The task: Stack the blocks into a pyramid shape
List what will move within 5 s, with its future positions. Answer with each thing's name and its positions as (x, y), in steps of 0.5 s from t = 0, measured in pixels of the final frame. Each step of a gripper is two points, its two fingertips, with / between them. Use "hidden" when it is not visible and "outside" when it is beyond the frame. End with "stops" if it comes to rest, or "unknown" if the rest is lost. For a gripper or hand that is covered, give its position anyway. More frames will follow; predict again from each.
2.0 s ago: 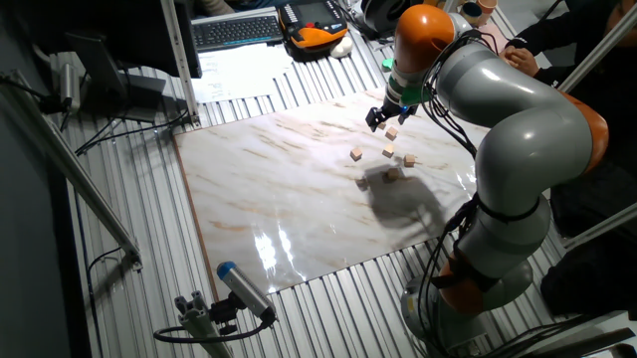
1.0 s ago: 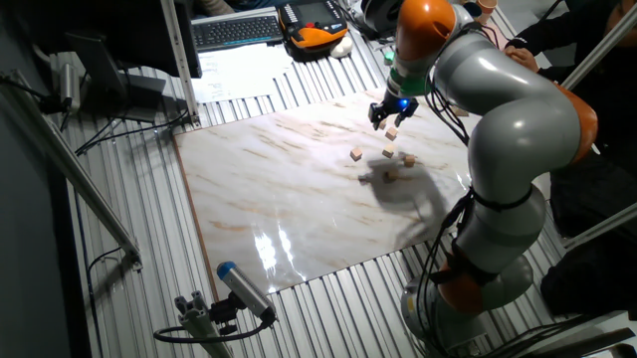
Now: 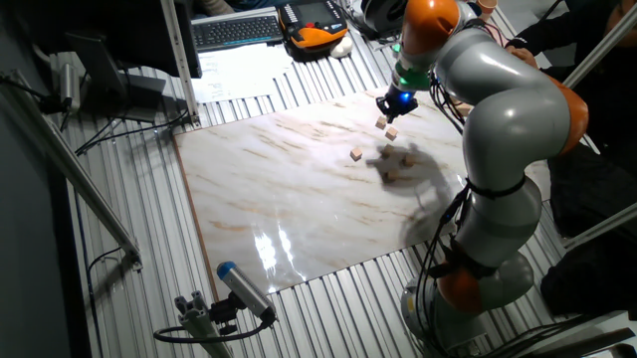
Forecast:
gripper: (387, 121)/(387, 121) (379, 125)/(380, 125) (374, 128)/(377, 128) (370, 131)/(378, 133) (370, 133)/(378, 135) (370, 133)/(378, 135) (369, 133)/(378, 135) (365, 134)/(377, 136) (356, 139)/(370, 141) (350, 146)/(364, 148) (351, 148)/(364, 151)

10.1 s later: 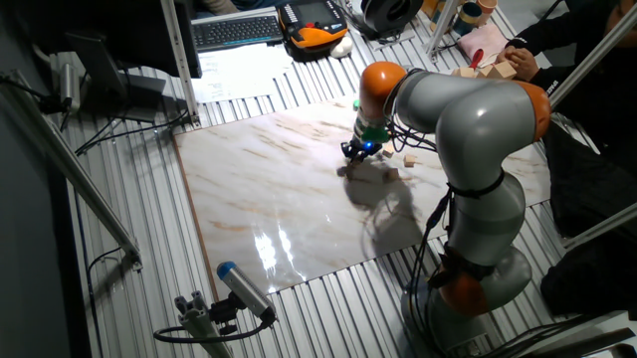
small wooden cube: (354, 160) (352, 171) (354, 173) stops
gripper: (350, 159)/(358, 159) (349, 169)/(356, 167) (352, 172)/(360, 170) (353, 175)/(360, 173) (352, 175)/(360, 173) (351, 175)/(360, 173) (349, 173)/(362, 171) (352, 168)/(365, 166) (362, 167)/(375, 167) (373, 170)/(387, 170) (382, 172)/(395, 172)

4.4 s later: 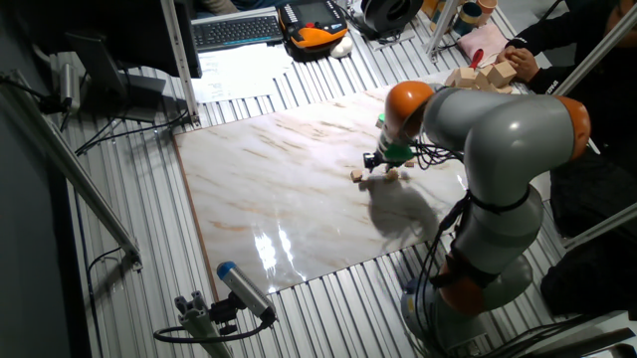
small wooden cube: (392, 174) (392, 174) (392, 174) (391, 173) (387, 169) (378, 166) (365, 164) (356, 164) stops
gripper: (372, 170)/(386, 170) (381, 172)/(395, 172) (386, 173)/(399, 173) (383, 173)/(396, 173) (384, 171)/(392, 171) (374, 165)/(382, 164) (360, 163)/(368, 162) (352, 162)/(360, 162) (350, 162)/(358, 161) (351, 158)/(359, 157) (349, 163)/(357, 163)

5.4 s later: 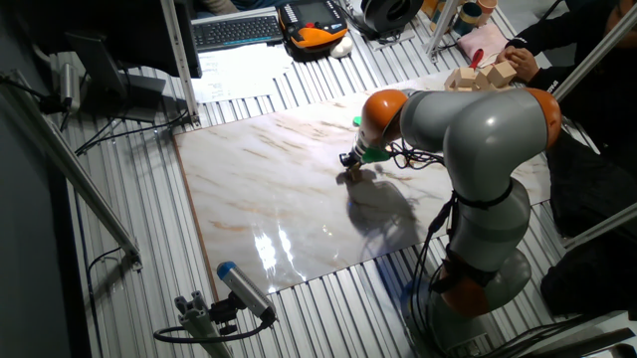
gripper: (348, 165)/(356, 164) (348, 167)/(355, 166) (348, 167)/(356, 166) (345, 167)/(358, 166) (345, 168)/(358, 165) (347, 168)/(360, 165) (349, 168)/(362, 166) (348, 167)/(361, 165) (352, 159)/(366, 158) (363, 152)/(377, 153) (376, 147)/(390, 149)

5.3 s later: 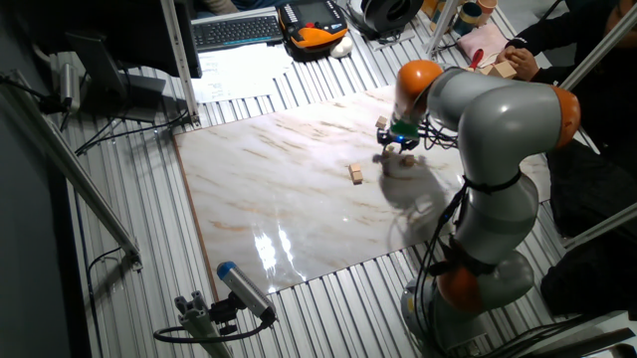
small wooden cube: (388, 151) (388, 151) (388, 151) (385, 150) (383, 148) (370, 151) (359, 157) (355, 160) stops
gripper: (383, 147)/(397, 150) (382, 146)/(395, 151) (382, 146)/(394, 152) (383, 149)/(391, 152) (378, 147)/(386, 150) (365, 148)/(373, 150) (353, 155)/(361, 156) (351, 157)/(359, 157) stops

